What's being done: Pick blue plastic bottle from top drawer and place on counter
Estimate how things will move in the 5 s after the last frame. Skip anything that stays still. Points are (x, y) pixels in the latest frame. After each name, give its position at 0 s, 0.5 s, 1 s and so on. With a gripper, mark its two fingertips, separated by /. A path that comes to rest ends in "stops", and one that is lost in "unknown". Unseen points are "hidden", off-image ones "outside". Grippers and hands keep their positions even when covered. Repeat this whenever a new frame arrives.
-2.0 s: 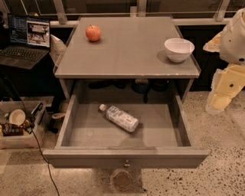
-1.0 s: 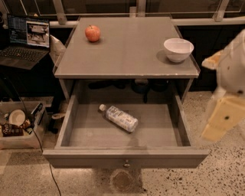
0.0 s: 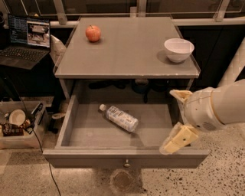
robot gripper with yellow fingers: (162, 152)/(170, 92) (156, 151)/(162, 95) (154, 153)/(163, 97) (142, 147)/(155, 99) (131, 141)/(146, 98) (124, 137)/(139, 98) (119, 136)/(132, 101) (118, 137)/(131, 106) (118, 135)/(129, 111) (119, 133)/(127, 115) (120, 129)/(126, 115)

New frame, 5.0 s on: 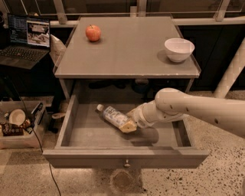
clear plastic bottle with blue label: (116, 118) (116, 119) (114, 117) (112, 107) (107, 88) (103, 72) (106, 59) (106, 55) (106, 49) (107, 43) (108, 37)
robot gripper with yellow fingers: (120, 129)/(126, 115) (119, 130)/(125, 115) (119, 129)/(124, 113) (119, 120)/(124, 102) (115, 101)/(119, 80) (111, 85)/(116, 64) (112, 73)/(119, 53) (111, 69)/(118, 50) (111, 63)/(118, 45) (112, 56)/(119, 40) (113, 49)/(119, 34)

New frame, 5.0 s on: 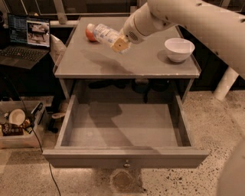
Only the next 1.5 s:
clear plastic bottle with blue label: (108, 37) (112, 37) (115, 40) (117, 44)

